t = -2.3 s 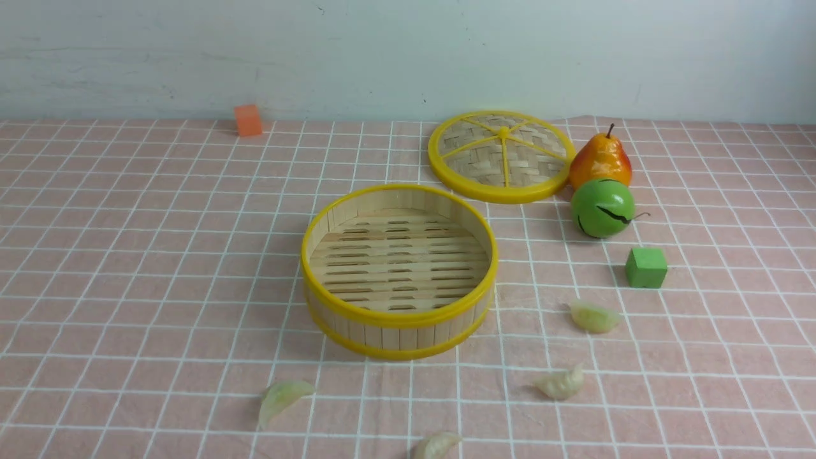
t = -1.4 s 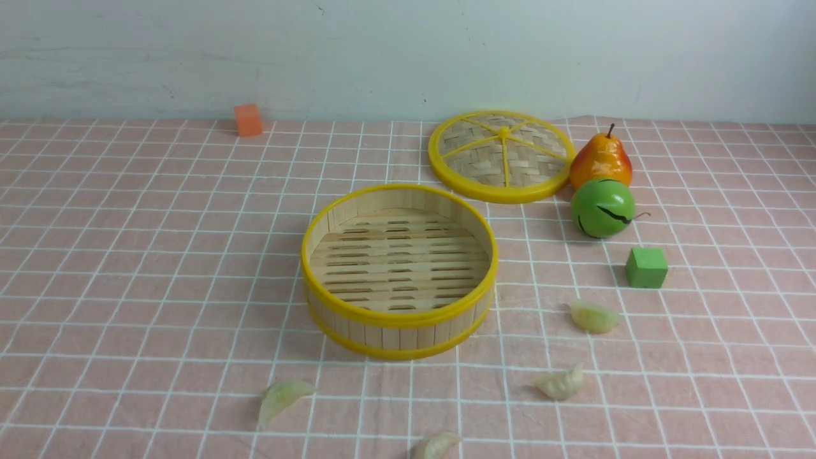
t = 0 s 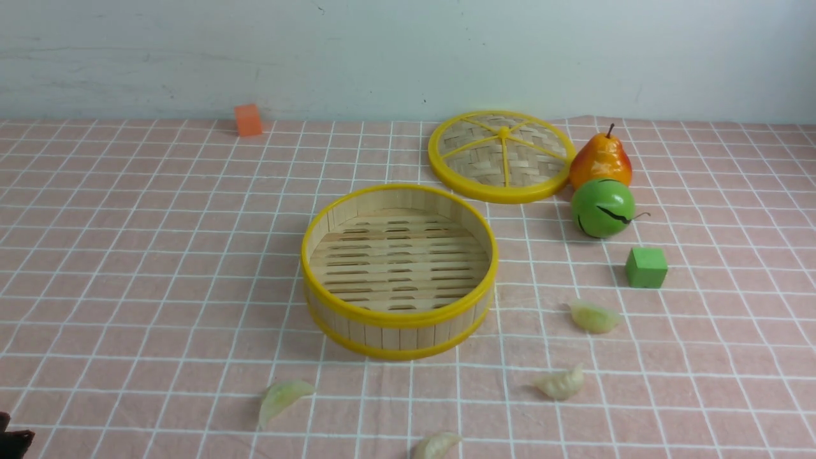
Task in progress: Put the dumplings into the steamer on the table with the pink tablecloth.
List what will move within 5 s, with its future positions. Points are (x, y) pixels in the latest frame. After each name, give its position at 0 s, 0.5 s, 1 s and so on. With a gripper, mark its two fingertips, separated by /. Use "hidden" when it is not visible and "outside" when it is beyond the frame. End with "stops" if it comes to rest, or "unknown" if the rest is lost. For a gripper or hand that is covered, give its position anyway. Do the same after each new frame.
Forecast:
pale green dumpling: (283, 399) (283, 399) (283, 399) (283, 399) (281, 401) (315, 306) (355, 243) (371, 247) hidden hidden hidden
white dumpling: (435, 446) (435, 446) (435, 446) (435, 446) (435, 446) (435, 446) (435, 446) (435, 446) (435, 446) (433, 447) (448, 400)
robot's left gripper: (8, 446)/outside (12, 435)/(8, 417) (29, 368)/(29, 368) (213, 399)/(246, 422) (251, 383)/(296, 407) (303, 328)/(323, 336) (379, 229)/(400, 232) (354, 249)/(393, 255) (382, 244)/(434, 259) (408, 437)/outside (438, 431)/(458, 444)
robot's right gripper: outside outside outside outside outside outside outside/(648, 457) outside (708, 456)/(712, 452) (803, 440)/(810, 434) outside

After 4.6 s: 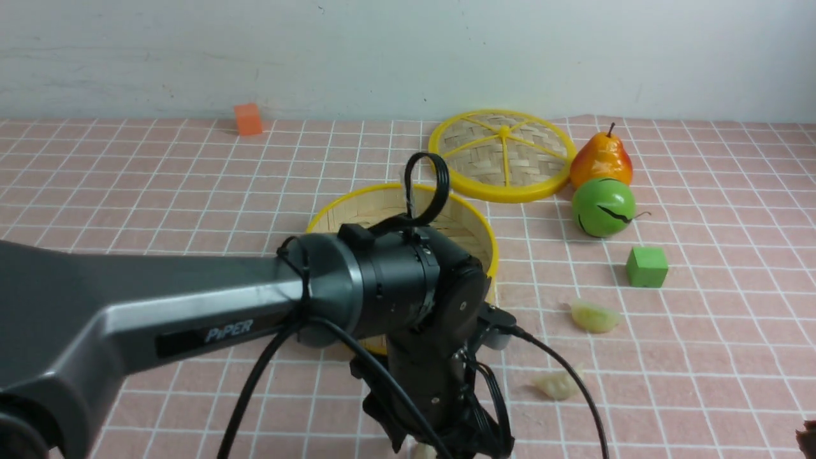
white dumpling: (432, 448) (451, 388) (434, 342) (417, 297) (403, 260) (403, 260) (403, 260) (403, 260) (403, 260) hidden hidden
robot's left gripper: (413, 440)/outside (451, 388)/(471, 400) (424, 231)/(444, 236) (394, 255)/(428, 262) (358, 81)/(384, 84) (120, 194)/(120, 194) (49, 457)/(49, 457) outside outside outside outside
robot's right gripper: (811, 450)/outside outside outside outside (743, 350)/(743, 350) (593, 289)/(593, 289) (573, 378)/(571, 361) (569, 396)/(557, 357) (505, 350)/(504, 331) (381, 286)/(394, 273) (372, 310)/(394, 289)

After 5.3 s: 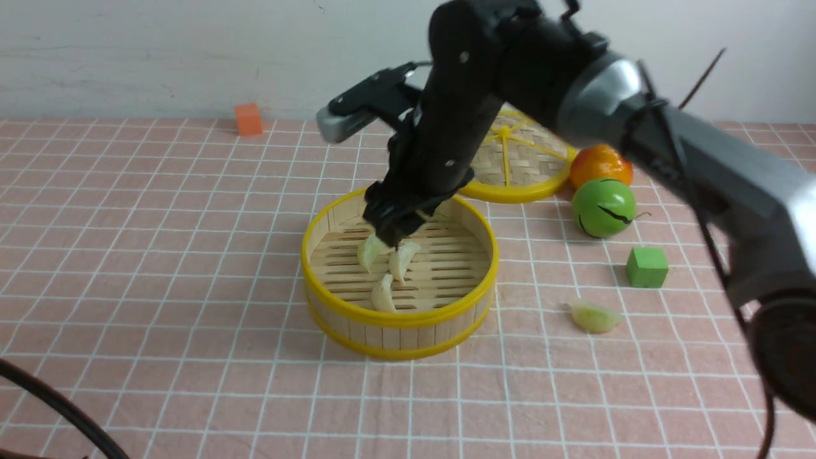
yellow-green dumpling: (593, 317) (593, 317) (597, 319) (516, 274) (455, 261) (438, 282) stops
robot's right gripper: (389, 235)/(425, 206) (578, 317)/(603, 288) (580, 333)/(599, 310) (538, 252)/(552, 242) (422, 266)/(436, 254) (427, 291)/(459, 267) (555, 233)/(555, 233) (649, 280)/(649, 280) (721, 298)/(721, 297) outside outside

